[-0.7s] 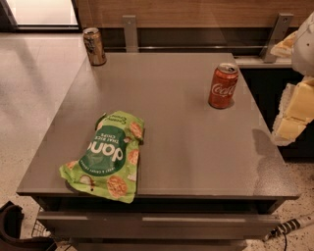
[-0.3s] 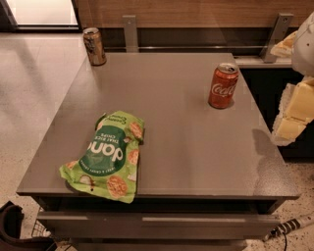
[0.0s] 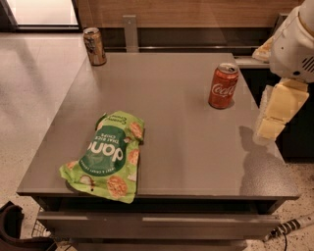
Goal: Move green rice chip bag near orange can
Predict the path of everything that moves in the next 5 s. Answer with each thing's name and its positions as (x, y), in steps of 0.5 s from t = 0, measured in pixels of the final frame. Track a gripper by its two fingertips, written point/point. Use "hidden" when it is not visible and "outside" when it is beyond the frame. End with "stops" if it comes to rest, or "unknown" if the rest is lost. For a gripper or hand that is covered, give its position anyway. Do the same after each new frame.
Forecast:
green rice chip bag: (108, 157) (108, 157) (108, 157) (108, 157) (108, 157) (108, 157) (108, 157) (94, 157) (87, 161) stops
white robot gripper with yellow fingers: (260, 142)/(253, 55) (222, 151)/(212, 74) (195, 158)/(175, 85) (172, 164)/(140, 92) (163, 165)/(127, 96) (159, 164)/(121, 98) (152, 162)/(111, 101) (126, 151)/(99, 115) (116, 148)/(98, 121) (114, 147)/(99, 123) (113, 147)/(99, 123)

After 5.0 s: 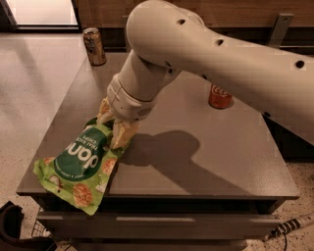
green rice chip bag: (86, 160) (104, 133) (121, 107) (136, 82) (146, 66) (150, 55) (148, 51) (146, 50) stops
white robot gripper with yellow fingers: (113, 147)/(99, 123) (127, 118)/(115, 100) (140, 93)/(131, 77) (154, 69)/(146, 55) (161, 55)/(156, 42) (163, 46)/(159, 36) (159, 44)/(157, 34) (155, 45)/(155, 36) (153, 47)/(154, 38) stops

